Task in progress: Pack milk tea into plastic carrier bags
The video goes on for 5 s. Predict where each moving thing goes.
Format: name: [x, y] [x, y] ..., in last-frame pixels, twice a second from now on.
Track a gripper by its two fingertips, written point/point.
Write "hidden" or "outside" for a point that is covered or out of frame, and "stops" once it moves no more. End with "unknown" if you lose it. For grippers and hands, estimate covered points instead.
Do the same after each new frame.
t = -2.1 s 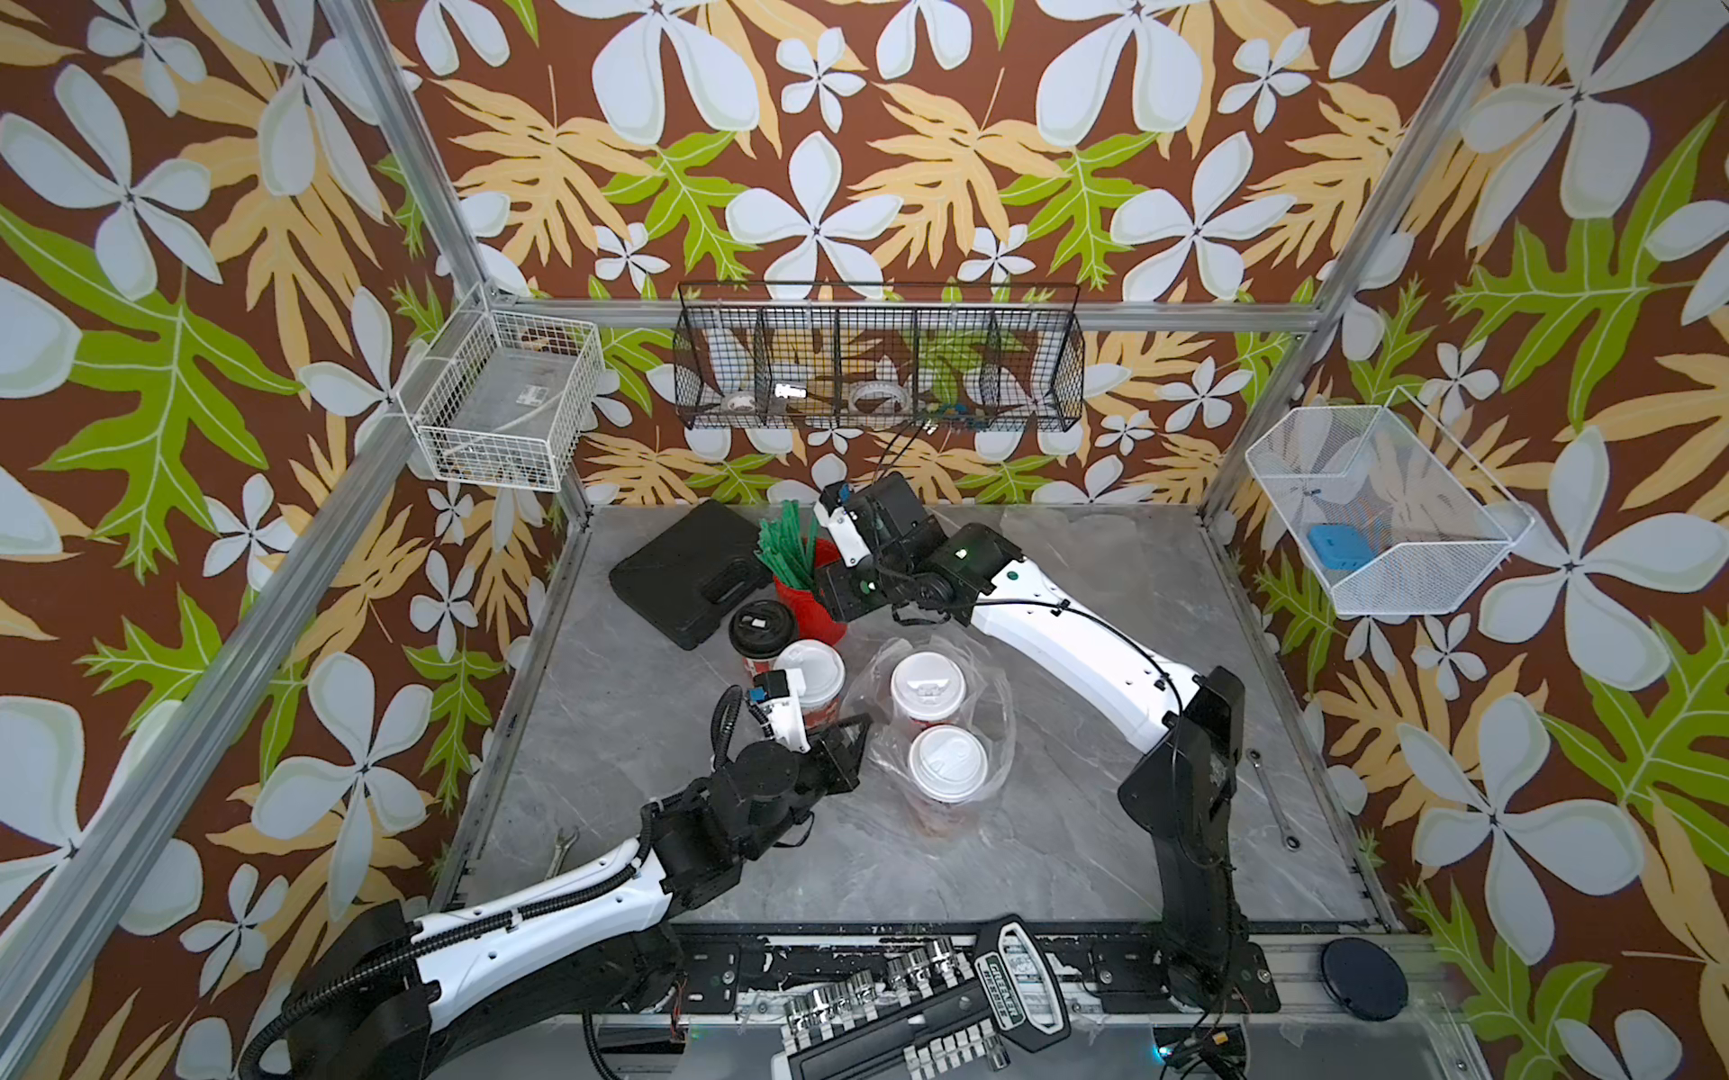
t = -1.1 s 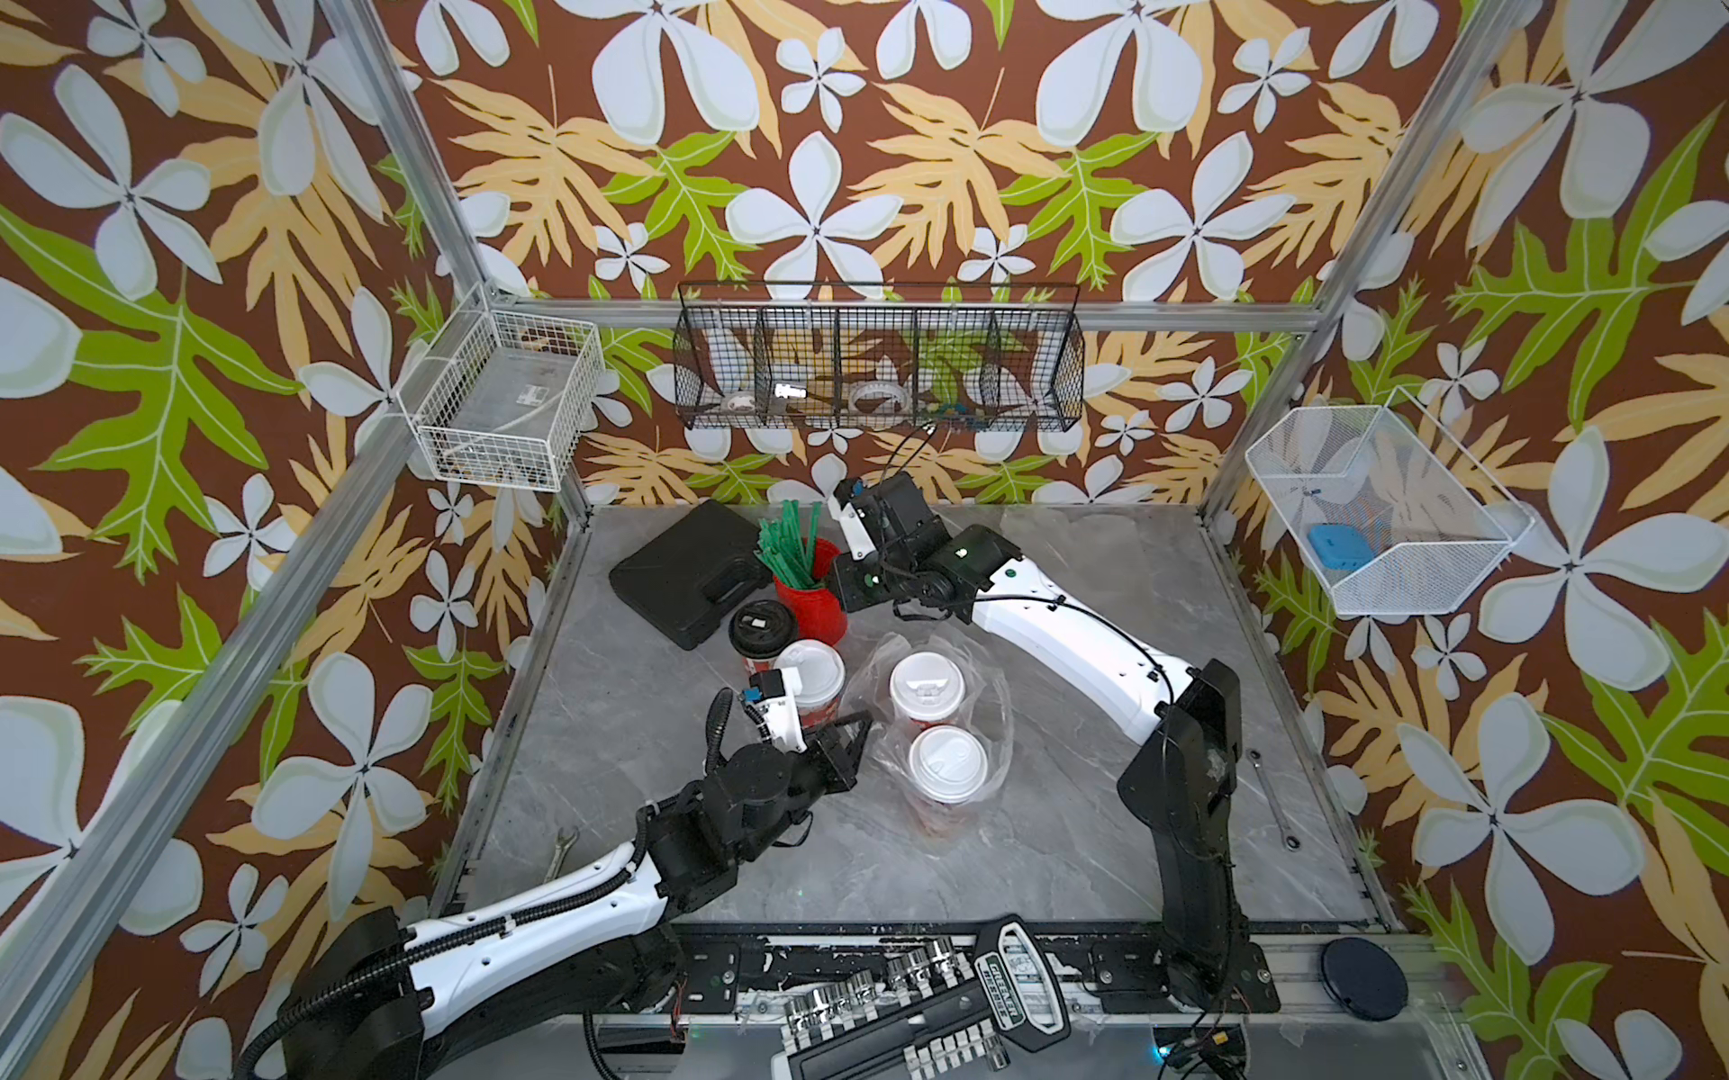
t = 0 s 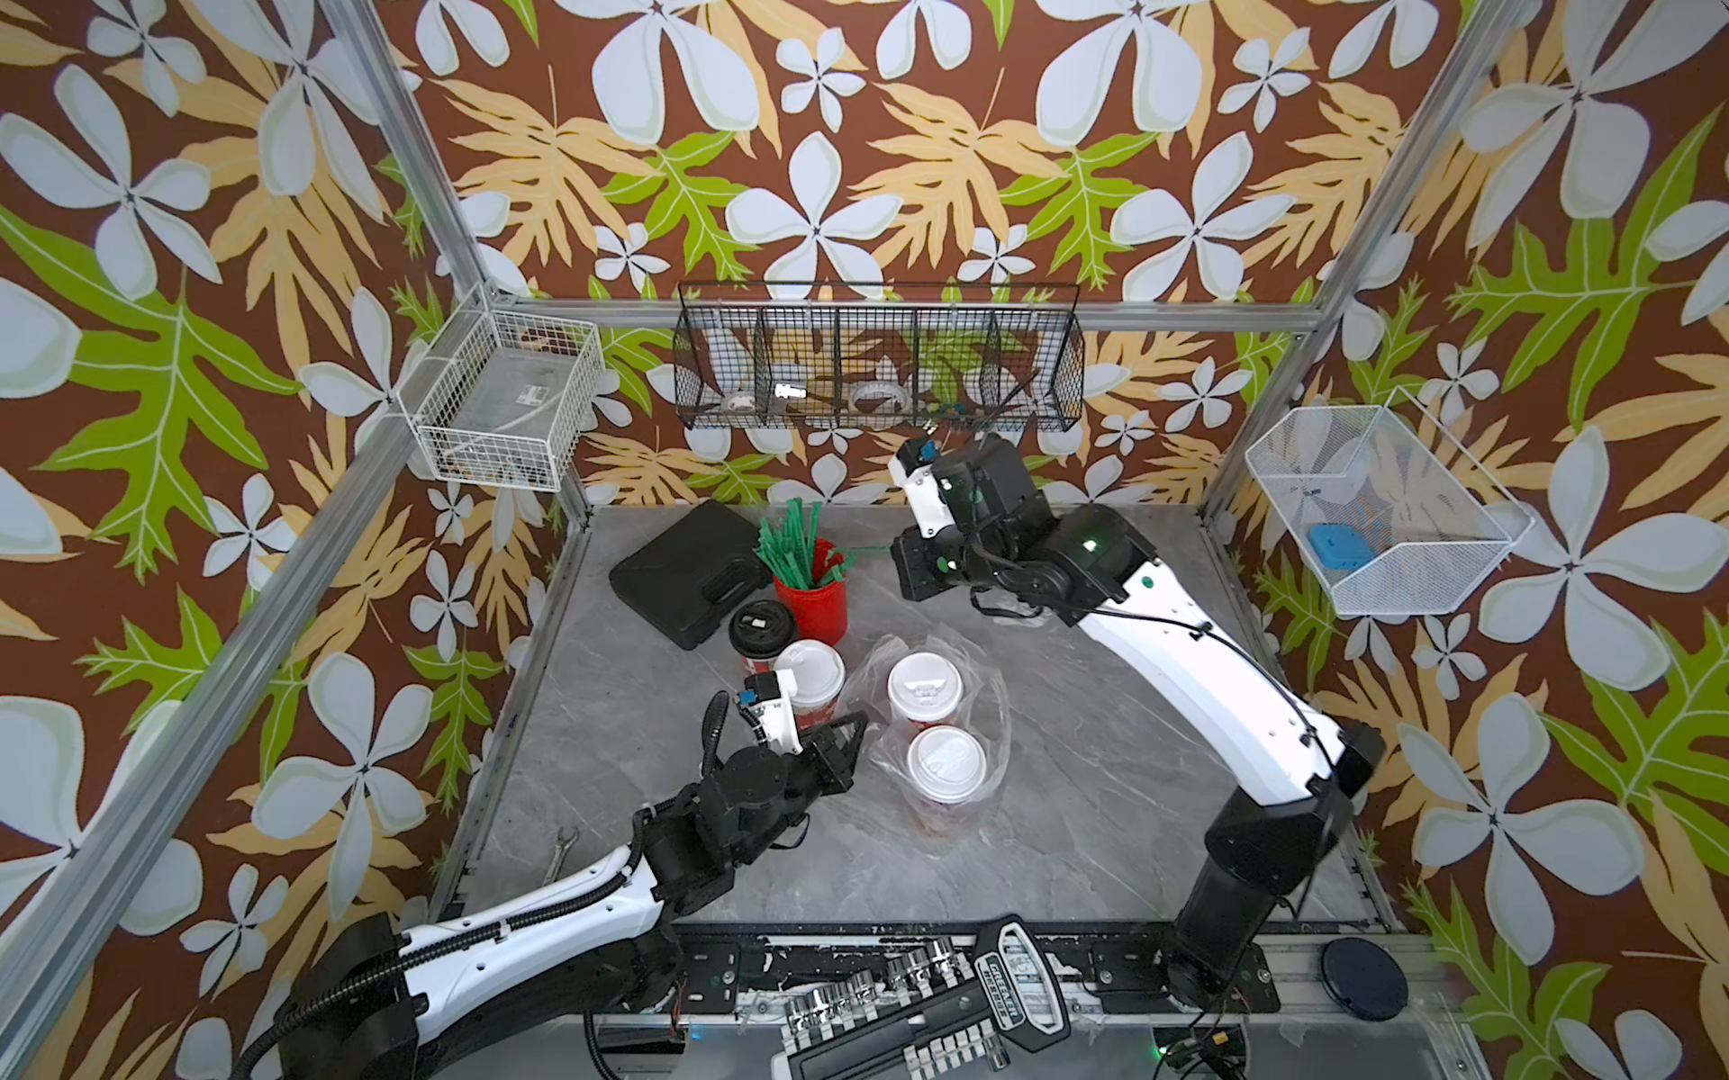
green wrapped straw: [856, 562] [994, 605] [973, 635] [952, 662] [938, 664] [920, 659] [913, 656] stops
robot's left gripper: [863, 716]/[864, 716] [866, 715]/[867, 714] [871, 707]/[872, 706] [868, 705]/[870, 704] [869, 703]/[870, 703] [878, 699]/[879, 698] stops
robot's right gripper: [892, 554]/[895, 553] [1036, 620]/[1040, 618] [1025, 667]/[1028, 665] [993, 668]/[996, 666] [973, 661]/[976, 660] [949, 646]/[952, 645] [957, 639]/[959, 638] [943, 649]/[949, 646] [932, 636]/[945, 628] [919, 619]/[921, 618] [916, 634]/[917, 633]

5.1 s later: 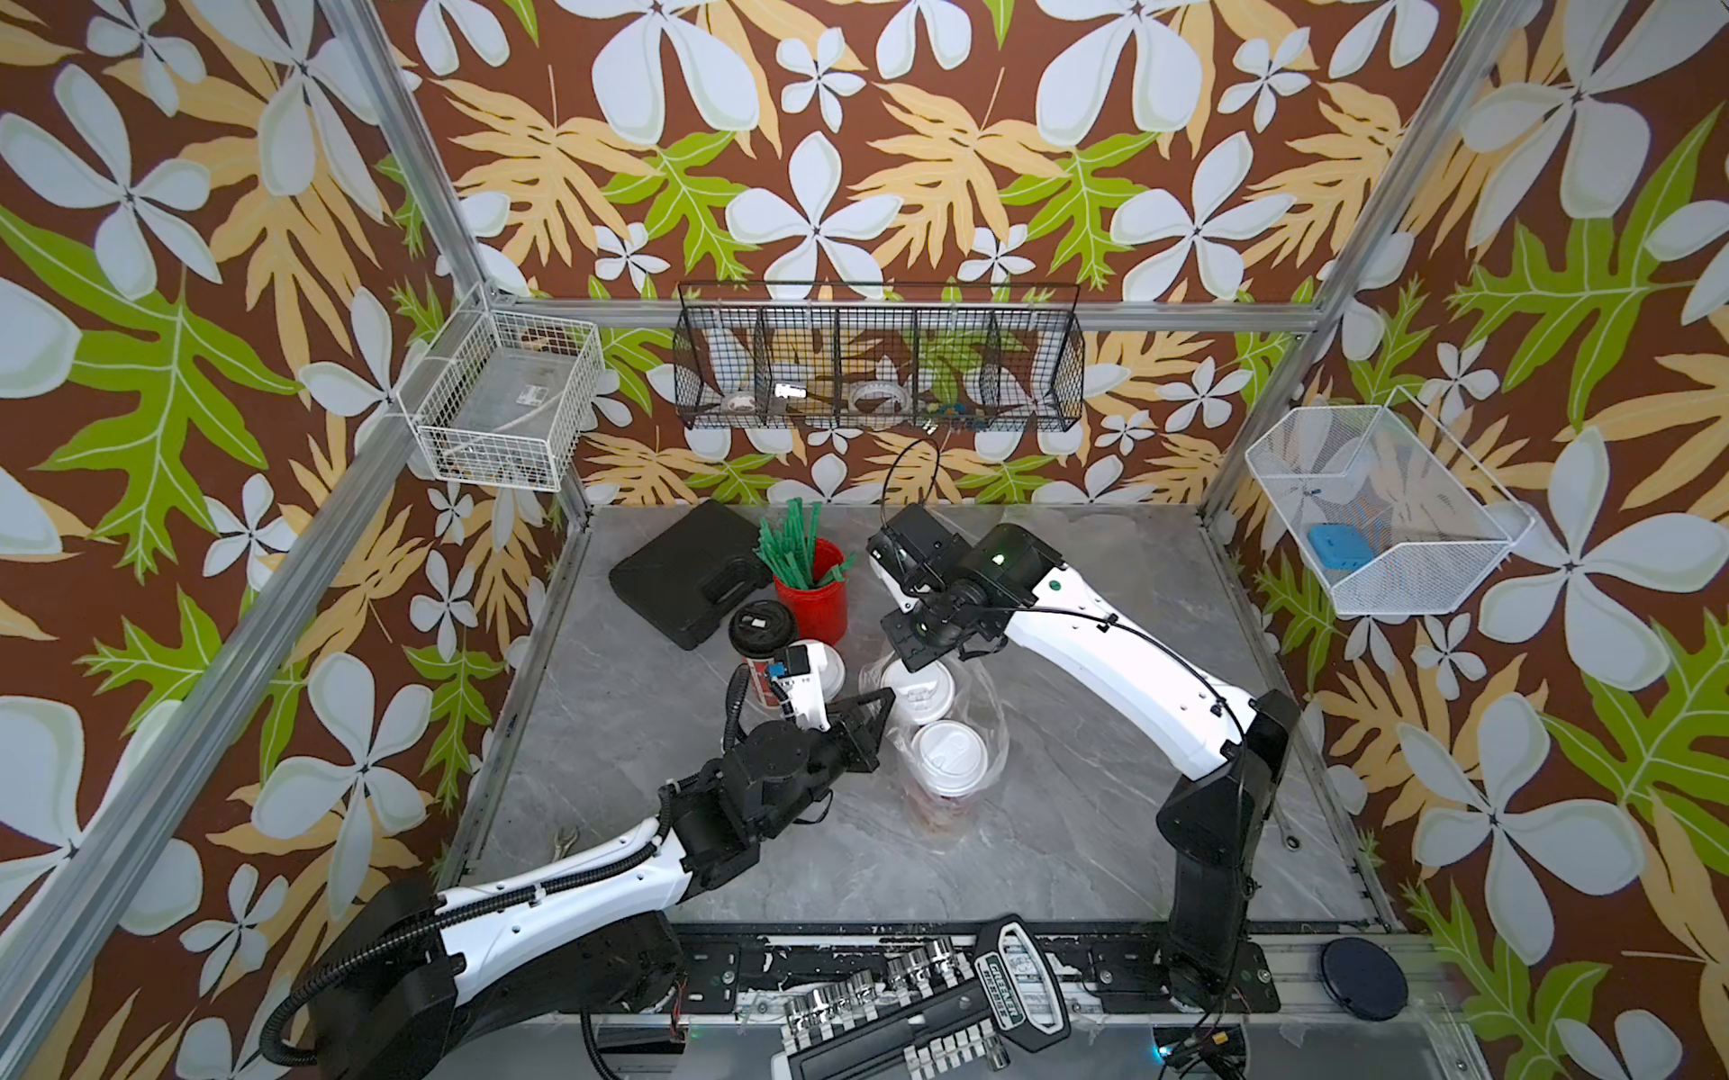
robot's left gripper: [890, 693]/[891, 693] [887, 692]/[888, 691] [873, 708]/[874, 708] stops
robot's right gripper: [913, 641]/[915, 640] [887, 630]/[911, 617] [865, 584]/[898, 572] [843, 569]/[867, 565] [849, 566]/[853, 566] [840, 545]/[842, 545] [834, 532]/[845, 531] [837, 555]/[849, 554] [828, 562]/[839, 561] stops

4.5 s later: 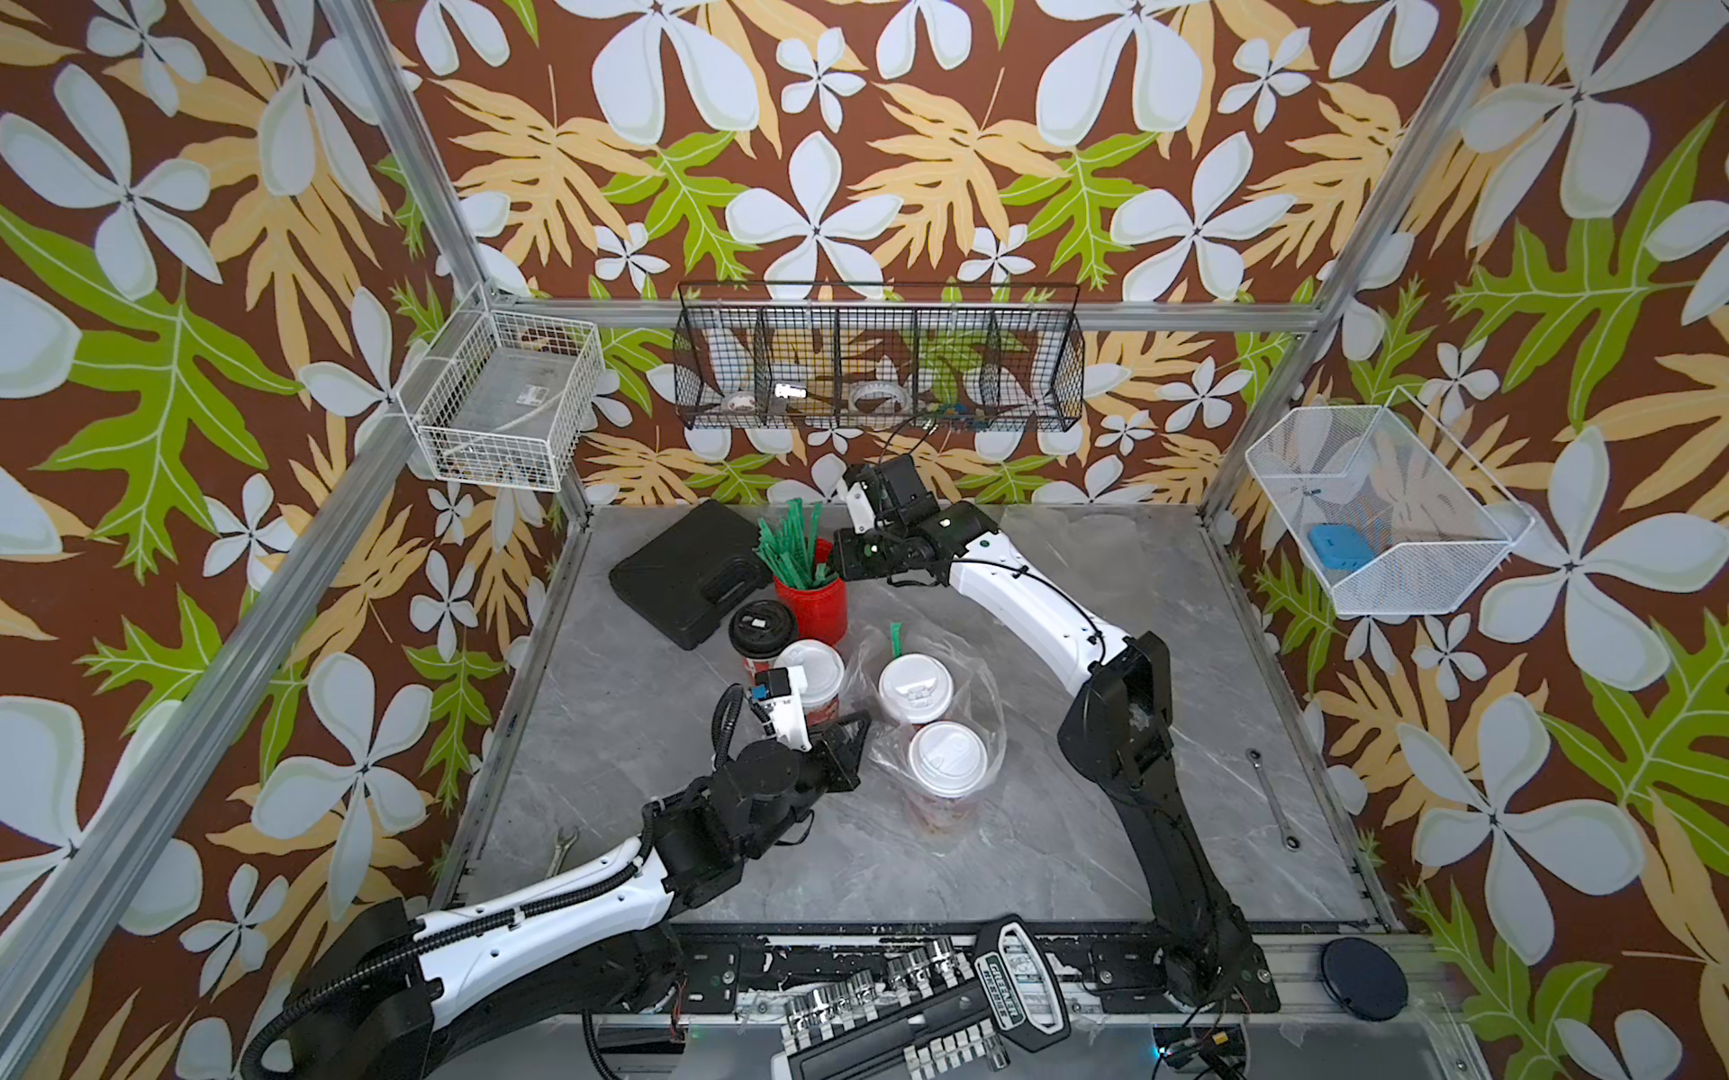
robot's right gripper: [826, 561]/[838, 560] [826, 552]/[832, 551] [821, 560]/[827, 559] [825, 547]/[826, 547] [832, 555]/[837, 554] [838, 568]/[848, 566] [845, 559]/[847, 559] [839, 555]/[857, 551] [849, 544]/[869, 541] [828, 533]/[847, 532] [837, 523]/[851, 524]

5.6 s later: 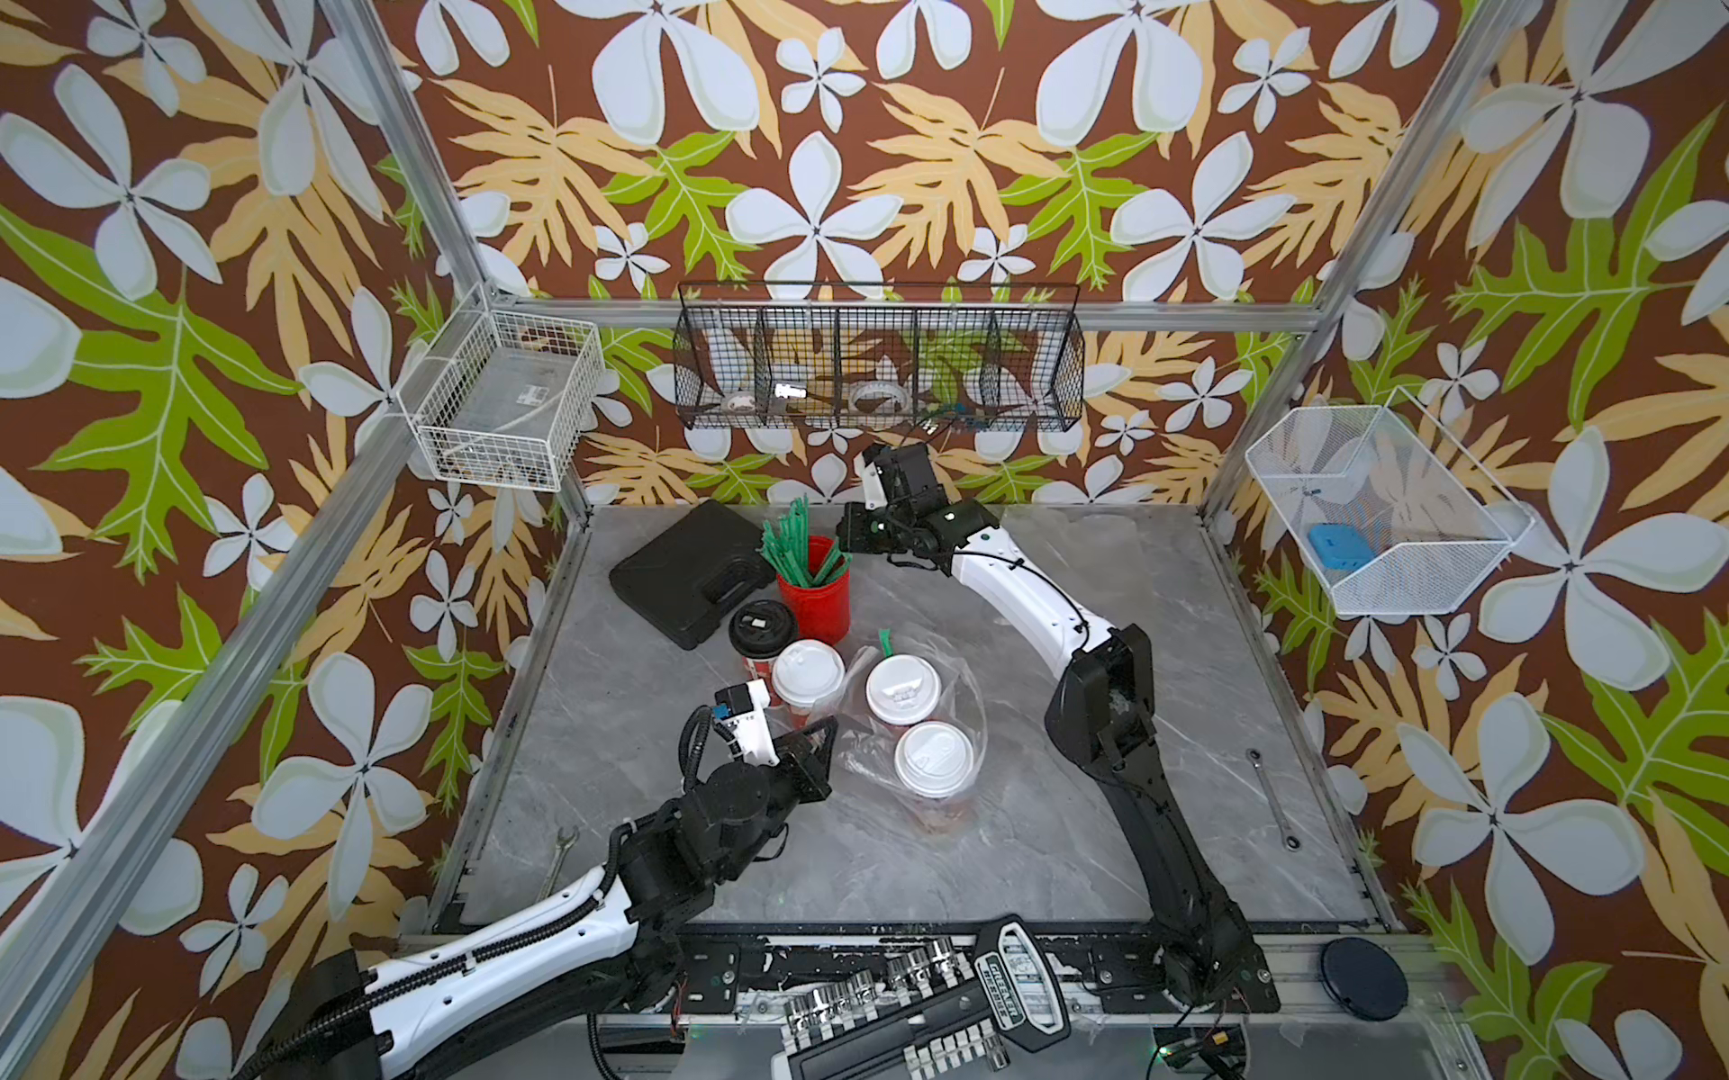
green wrapped straw: [821, 570] [834, 545] [854, 516] [920, 547] [965, 674] [954, 712] [932, 729] [928, 739] [935, 751] [930, 753] [913, 747]
robot's left gripper: [832, 721]/[833, 721] [833, 721]/[834, 721] [842, 715]/[843, 714] [848, 709]/[849, 709] [861, 706]/[863, 706] [869, 706]/[870, 706] [873, 703]/[874, 703] [874, 698]/[875, 698] [875, 698]/[876, 698] stops
robot's right gripper: [836, 529]/[837, 529] [844, 499]/[846, 499] [875, 471]/[878, 471] [963, 496]/[966, 495] [1008, 627]/[1011, 626] [995, 659]/[998, 658] [955, 681]/[957, 679] [940, 709]/[943, 706] [946, 725]/[949, 722] [975, 748]/[977, 745] [927, 710]/[929, 708]

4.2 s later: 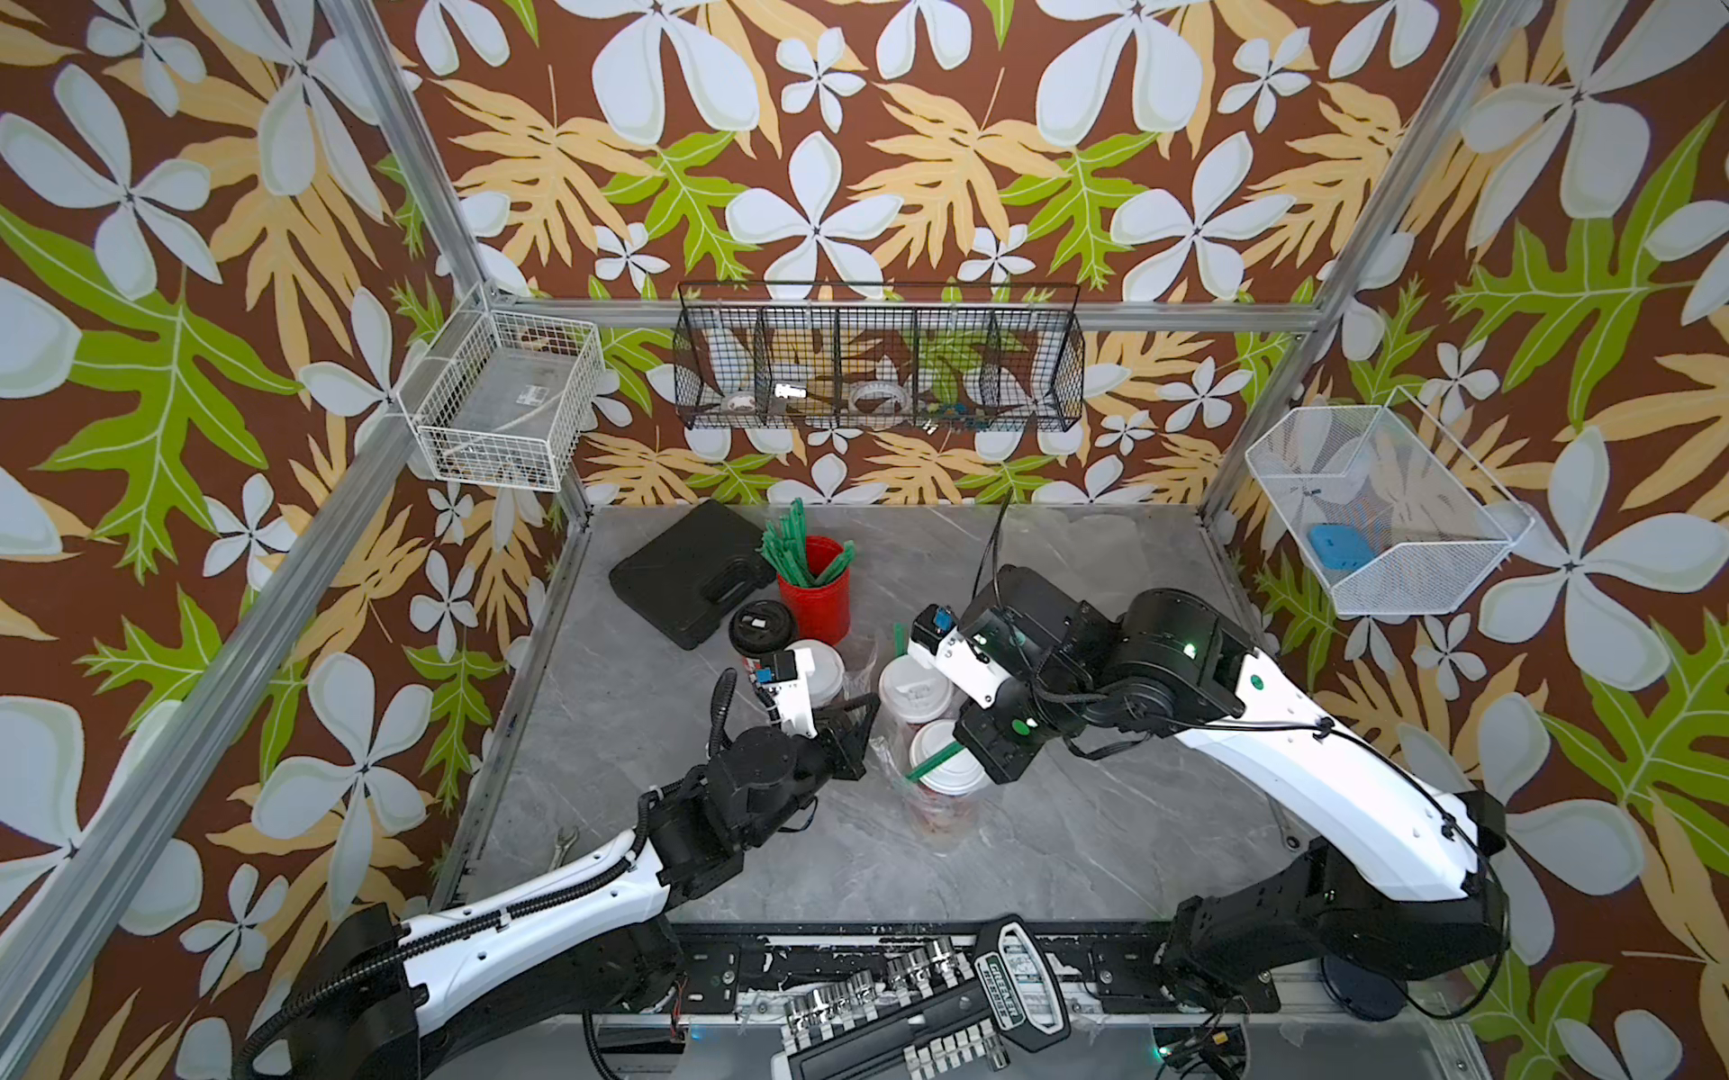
green wrapped straw: [940, 756] [923, 750] [906, 745] [898, 741] [908, 751] [917, 773] [921, 789] stops
robot's right gripper: [958, 740]/[960, 738] [957, 735]/[959, 733] [907, 704]/[908, 702] [883, 703]/[884, 702] [909, 714]/[910, 713] [919, 758]/[920, 756] [909, 785]/[911, 783] [893, 774]/[926, 744] [967, 712]/[1031, 686] [976, 696]/[1000, 690] [965, 677]/[968, 676]

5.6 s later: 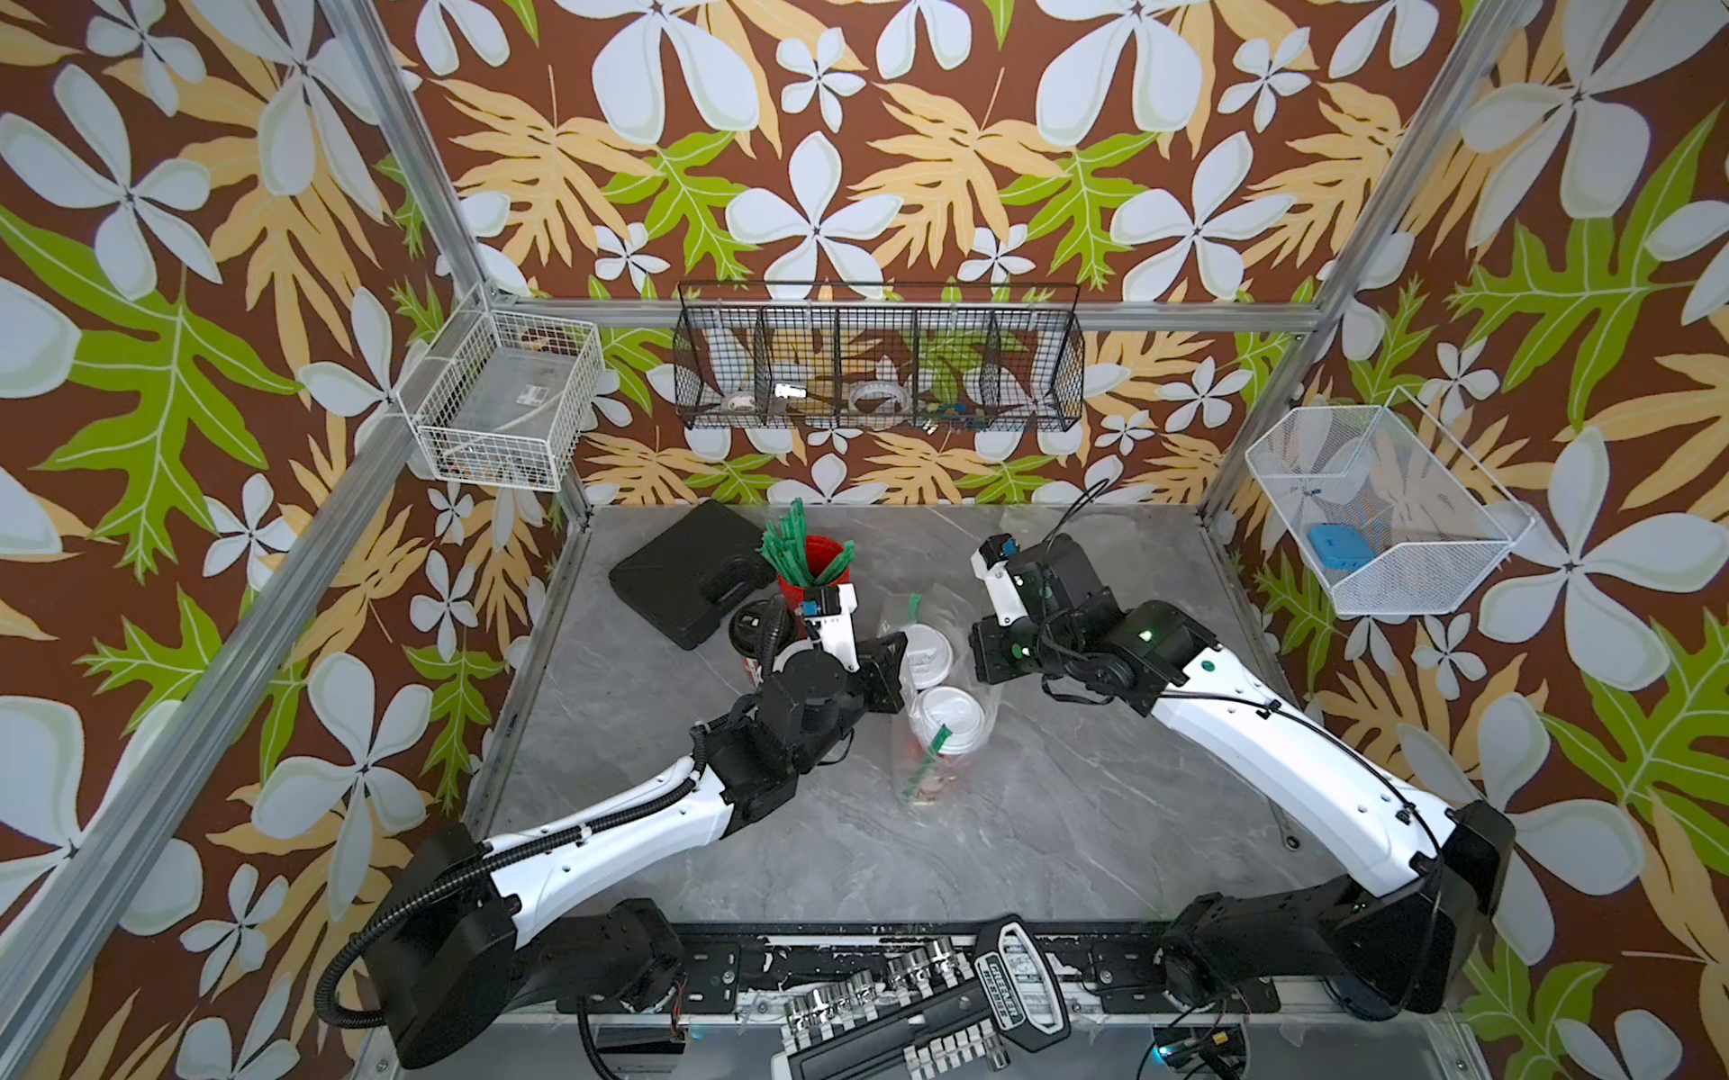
clear plastic carrier bag: [940, 702] [937, 651] [924, 597] [917, 582] [912, 582] [905, 586] stops
milk tea cup with white lid: [918, 678] [913, 626] [911, 577] [906, 563] stops
milk tea cup with white lid: [940, 745] [937, 686] [926, 632] [920, 617] [912, 616] [905, 616] stops
green wrapped straw: [908, 640] [905, 589] [905, 541] [903, 528] stops
green wrapped straw: [927, 761] [932, 697] [923, 638] [915, 620] [900, 620] [886, 618] [873, 618] stops
robot's left gripper: [902, 637]/[903, 637] [907, 574]/[909, 574] [912, 516]/[913, 516] [904, 497]/[905, 497] [898, 509]/[900, 509] [874, 498]/[912, 493] [858, 512]/[906, 507] [842, 507]/[904, 501] [837, 523]/[900, 521] [838, 516]/[903, 516] [814, 506]/[883, 505]
robot's right gripper: [970, 641]/[972, 641] [963, 570]/[965, 570] [940, 526]/[943, 526] [934, 510]/[937, 510] [939, 513]/[942, 513] [921, 522]/[958, 519] [923, 526]/[965, 522] [935, 525]/[989, 520] [961, 535]/[1022, 529] [1012, 550]/[1075, 548] [1045, 624]/[1104, 630]

